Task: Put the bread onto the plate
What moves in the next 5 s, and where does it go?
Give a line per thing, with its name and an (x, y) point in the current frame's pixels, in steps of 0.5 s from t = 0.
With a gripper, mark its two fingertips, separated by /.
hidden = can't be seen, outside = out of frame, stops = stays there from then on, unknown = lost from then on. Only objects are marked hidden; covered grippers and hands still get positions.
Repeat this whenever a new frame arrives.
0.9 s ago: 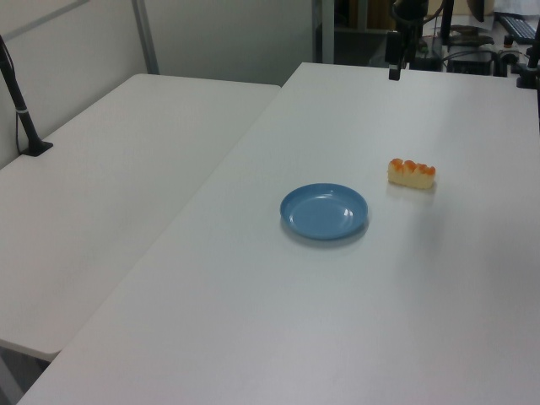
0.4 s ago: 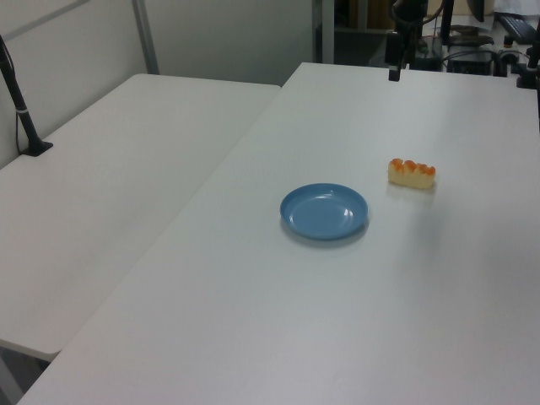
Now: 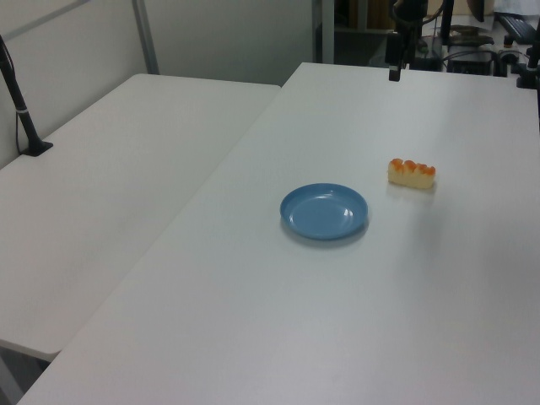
bread roll: (412, 174) (412, 174) (412, 174) (412, 174) (412, 174) (410, 173) (381, 149) (346, 162) (329, 195) (329, 200) (330, 200)
black robot gripper: (394, 80)/(407, 62) (394, 80)/(407, 62) (394, 83)/(407, 65) (394, 119)/(407, 99) (405, 164)/(414, 141) (407, 177)/(411, 164) (378, 151)/(383, 139) (343, 164)/(348, 151) (328, 198)/(333, 183) (346, 145)/(357, 127) (362, 98)/(377, 78)

